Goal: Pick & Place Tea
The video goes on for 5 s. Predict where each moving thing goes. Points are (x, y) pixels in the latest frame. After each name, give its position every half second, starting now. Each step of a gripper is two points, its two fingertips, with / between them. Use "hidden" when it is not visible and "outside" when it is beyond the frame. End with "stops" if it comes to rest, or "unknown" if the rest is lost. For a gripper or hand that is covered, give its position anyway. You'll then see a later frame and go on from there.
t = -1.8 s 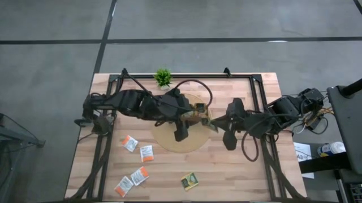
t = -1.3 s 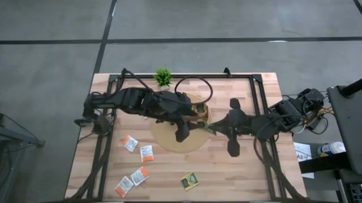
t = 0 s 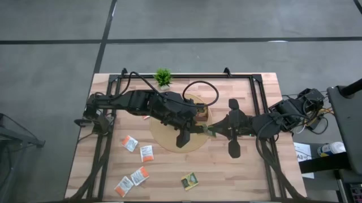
green tea packet: (208, 130) (200, 129) (193, 115) (189, 111) (187, 114) (188, 119) (188, 120) (189, 120) (193, 117) (201, 111) (206, 104)
robot's left gripper: (203, 130)/(203, 131) (196, 130)/(196, 130) (187, 116)/(187, 116) (183, 109)/(183, 109) (182, 115)/(182, 115) (184, 122)/(184, 122) (184, 122)/(184, 122) (185, 122)/(185, 122) (181, 120)/(181, 123) (179, 108)/(179, 116) (187, 93)/(186, 103)
robot's right gripper: (209, 128)/(209, 128) (210, 128)/(210, 124) (225, 124)/(224, 116) (219, 122)/(220, 116) (205, 119)/(207, 110) (198, 121)/(199, 112) (193, 124)/(194, 115) (193, 121)/(193, 121) (197, 121)/(197, 121) (208, 112)/(208, 112) (213, 108)/(213, 108)

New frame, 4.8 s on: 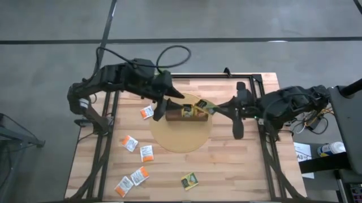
green tea packet: (206, 107) (206, 100) (206, 96) (206, 93) (206, 92) (205, 92) (203, 92) (198, 98) (196, 104) (192, 107) (188, 109)
robot's left gripper: (184, 97)/(183, 107) (191, 88)/(190, 97) (192, 88)/(191, 98) (194, 86)/(192, 96) (200, 88)/(199, 98) (199, 91)/(199, 91) (195, 92)/(195, 92) (191, 96)/(191, 96) (193, 101)/(193, 101) (188, 108)/(188, 108) (185, 108)/(185, 108)
robot's right gripper: (213, 108)/(213, 108) (213, 103)/(213, 103) (214, 98)/(214, 98) (214, 96)/(214, 96) (212, 96)/(212, 96) (212, 96)/(212, 96) (216, 97)/(217, 91) (235, 95)/(235, 87) (232, 101)/(232, 94) stops

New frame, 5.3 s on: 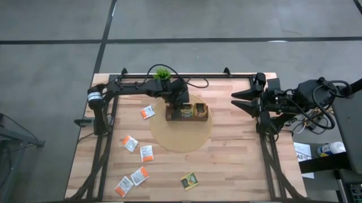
robot's left gripper: (184, 108)/(184, 108) (184, 110)/(184, 110) (184, 108)/(184, 110) (184, 106)/(184, 110) (187, 104)/(188, 107) (188, 115)/(188, 115) (187, 116)/(187, 116) (187, 116)/(187, 116) (187, 114)/(187, 114) (187, 115)/(187, 115) (186, 119)/(186, 119)

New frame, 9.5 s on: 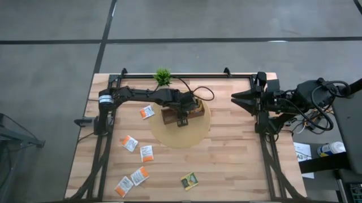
robot's left gripper: (185, 113)/(186, 116) (183, 111)/(184, 114) (184, 124)/(184, 128) (180, 148)/(181, 151) (185, 168)/(186, 172) (184, 171)/(185, 175) (171, 168)/(172, 172) (156, 165)/(157, 169) (151, 161)/(151, 165) (149, 159)/(150, 163) (149, 158)/(150, 163)
robot's right gripper: (231, 100)/(231, 96) (231, 100)/(231, 97) (231, 107)/(230, 104) (234, 118)/(234, 115) (241, 131)/(240, 128) (239, 143)/(238, 140) (221, 168)/(220, 161) (201, 187)/(201, 176) (192, 191)/(192, 181) (190, 179)/(194, 171) (192, 181)/(196, 173)

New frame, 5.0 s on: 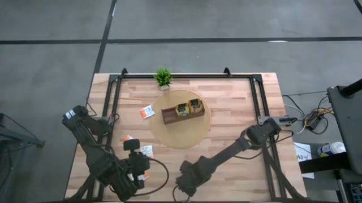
green tea packet: hidden hidden hidden hidden (182, 163) (183, 149) (184, 140) (189, 127) (191, 117) (188, 113) (188, 113)
robot's left gripper: (149, 158)/(150, 163) (149, 158)/(150, 162) (150, 156)/(151, 161) (151, 156)/(151, 160) (151, 155)/(152, 159) (156, 145)/(158, 150) (166, 132)/(167, 136) (170, 119)/(175, 128) (176, 111)/(181, 119) (184, 111)/(190, 119) (186, 113)/(188, 117)
robot's right gripper: (192, 181)/(196, 173) (194, 180)/(198, 174) (195, 178)/(197, 175) (193, 176)/(193, 176) (188, 165)/(188, 165) (188, 146)/(188, 146) (188, 136)/(189, 136) (193, 125)/(194, 125) (196, 113)/(196, 113) (194, 110)/(194, 110) (194, 110)/(194, 110)

